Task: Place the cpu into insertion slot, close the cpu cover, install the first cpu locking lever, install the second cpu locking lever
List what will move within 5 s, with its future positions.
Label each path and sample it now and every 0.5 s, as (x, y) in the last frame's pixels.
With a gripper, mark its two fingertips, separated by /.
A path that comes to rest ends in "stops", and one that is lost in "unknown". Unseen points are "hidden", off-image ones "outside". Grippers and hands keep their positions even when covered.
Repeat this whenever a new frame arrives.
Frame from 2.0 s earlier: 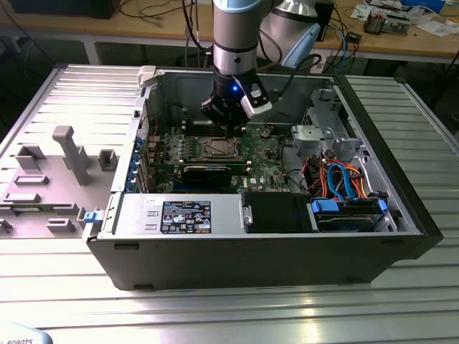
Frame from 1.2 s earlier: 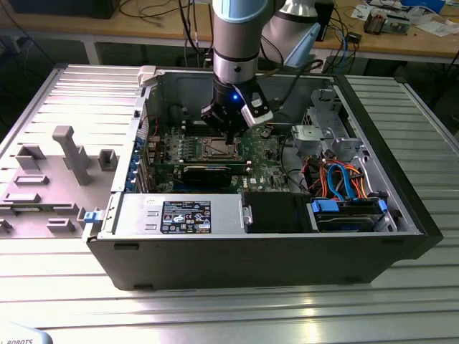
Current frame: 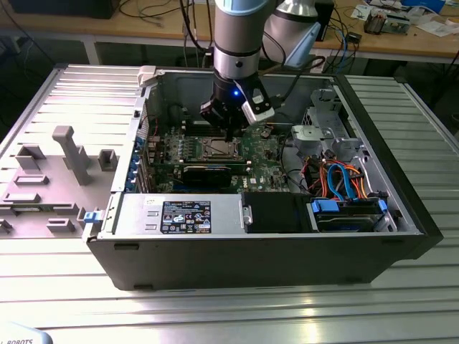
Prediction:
gripper: (229, 139)/(229, 139) (230, 143)/(229, 143) (229, 144)/(229, 144) (229, 144)/(229, 144) (229, 148)/(229, 148) (229, 149)/(229, 149) (228, 153)/(228, 153) (222, 153)/(222, 153) stops

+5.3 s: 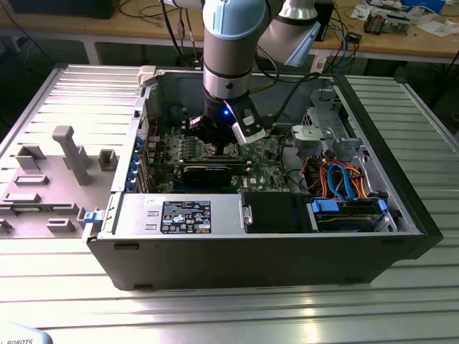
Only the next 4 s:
gripper: (220, 152)/(220, 152) (220, 152)/(220, 152) (216, 153)/(216, 153) (213, 154)/(213, 154) (210, 155)/(210, 155) (206, 156)/(206, 156) (204, 158)/(203, 158) stops

